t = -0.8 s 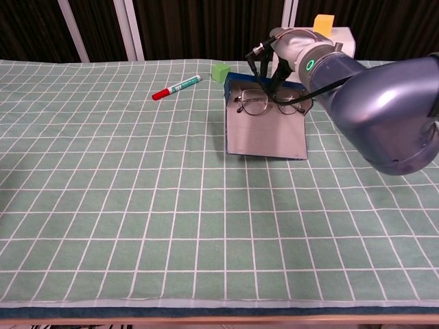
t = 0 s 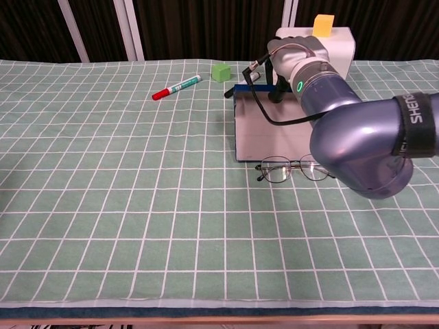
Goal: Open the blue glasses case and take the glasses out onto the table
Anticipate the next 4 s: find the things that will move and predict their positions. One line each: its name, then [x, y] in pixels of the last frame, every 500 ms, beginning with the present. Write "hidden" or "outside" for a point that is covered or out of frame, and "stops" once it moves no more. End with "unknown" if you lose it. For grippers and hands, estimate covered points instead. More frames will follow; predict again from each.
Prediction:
blue glasses case: [274, 123] [293, 104] [327, 86] [375, 99] [390, 131] stops
robot's right hand: [272, 59] [296, 40] [333, 19] [378, 33] [390, 67] [393, 68] [426, 37] outside unknown

